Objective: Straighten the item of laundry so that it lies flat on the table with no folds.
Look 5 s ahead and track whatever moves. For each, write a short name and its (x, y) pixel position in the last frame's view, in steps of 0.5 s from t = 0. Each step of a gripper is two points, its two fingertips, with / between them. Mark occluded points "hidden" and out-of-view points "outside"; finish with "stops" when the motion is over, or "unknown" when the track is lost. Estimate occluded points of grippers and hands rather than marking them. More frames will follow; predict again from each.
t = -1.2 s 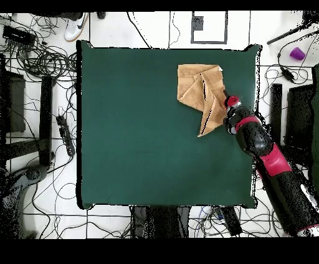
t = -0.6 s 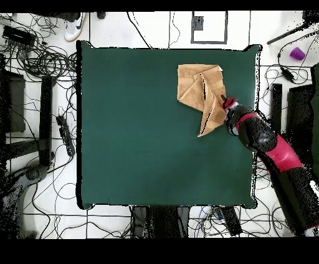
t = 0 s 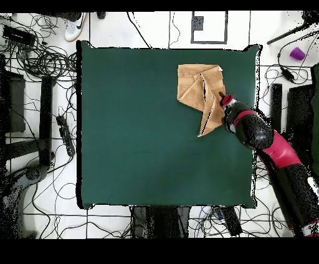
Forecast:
gripper: (223, 91)/(228, 97) (211, 85)/(216, 90) (206, 84)/(213, 89) (216, 87)/(221, 93) (218, 88)/(224, 94) (214, 84)/(220, 90) (208, 93)/(214, 98) (201, 94)/(207, 98) (201, 95)/(207, 100) (207, 92)/(213, 97) (217, 73)/(223, 79)

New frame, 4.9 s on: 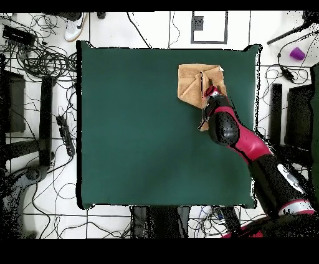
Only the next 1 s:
gripper: (215, 78)/(221, 83) (220, 71)/(225, 77) (219, 73)/(225, 79)

